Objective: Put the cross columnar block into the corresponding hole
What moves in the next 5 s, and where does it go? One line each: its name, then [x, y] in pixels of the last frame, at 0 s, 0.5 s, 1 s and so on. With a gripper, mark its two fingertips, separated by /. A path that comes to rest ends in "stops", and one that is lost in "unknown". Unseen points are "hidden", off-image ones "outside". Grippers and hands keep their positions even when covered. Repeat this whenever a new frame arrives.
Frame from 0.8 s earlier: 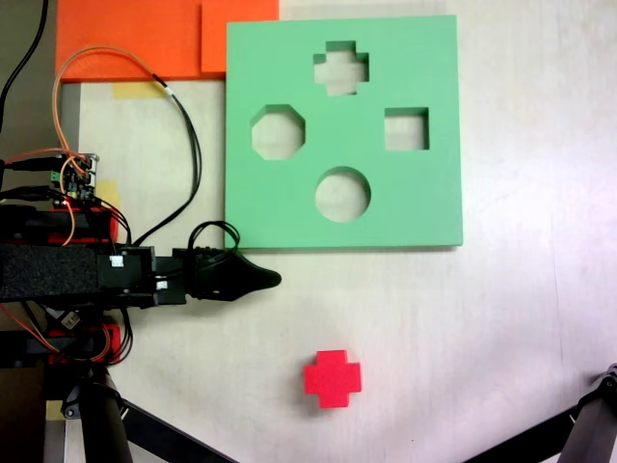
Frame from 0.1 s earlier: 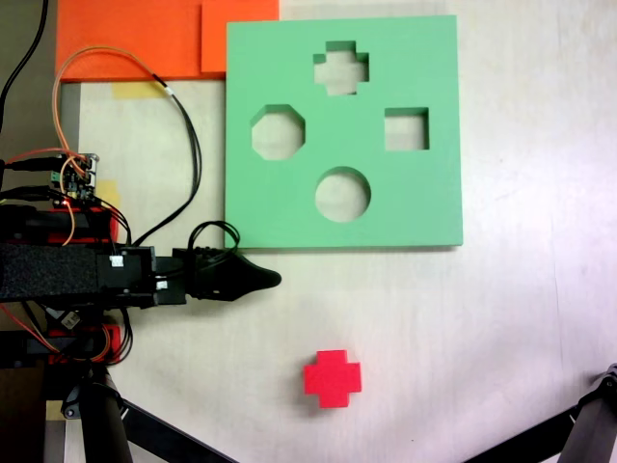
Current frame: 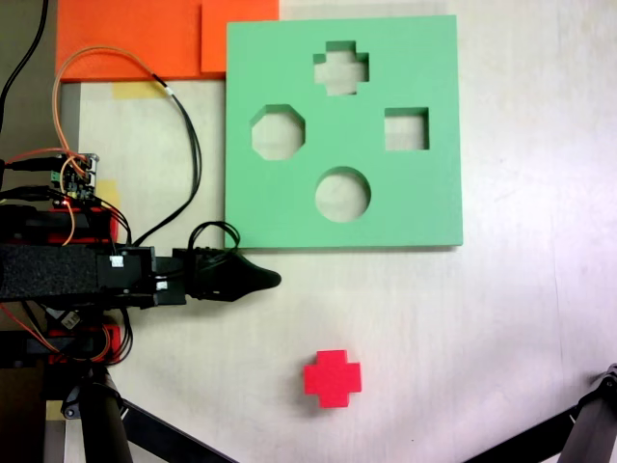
red cross-shaped block: [333, 379] [333, 379] [333, 379] [333, 379] [333, 379] [337, 378] [344, 318] [350, 259] [322, 162] [336, 100] [341, 81]
gripper: [285, 274]/[261, 269] [273, 349]/[263, 311] [261, 369]/[255, 320] [320, 433]/[303, 342] [344, 435]/[324, 350] [343, 413]/[330, 356] [343, 406]/[329, 349] [355, 313]/[337, 258] [332, 175]/[310, 125] [356, 124]/[332, 76] [365, 84]/[338, 38]

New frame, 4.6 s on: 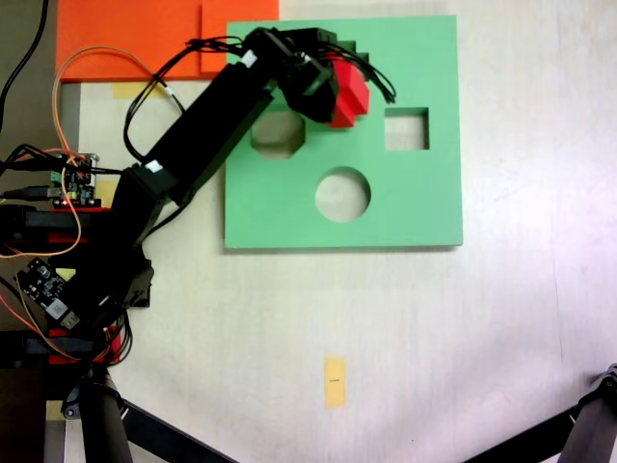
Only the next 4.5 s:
red cross-shaped block: [341, 90] [341, 79] [341, 68] [339, 62] stops
gripper: [360, 113]/[334, 65] [363, 85]/[336, 39] [360, 87]/[333, 41] [375, 96]/[349, 49] [386, 108]/[347, 40] [367, 95]/[316, 43] [365, 230]/[318, 202] [320, 270]/[297, 262] [286, 276]/[262, 274] [286, 277]/[260, 274]

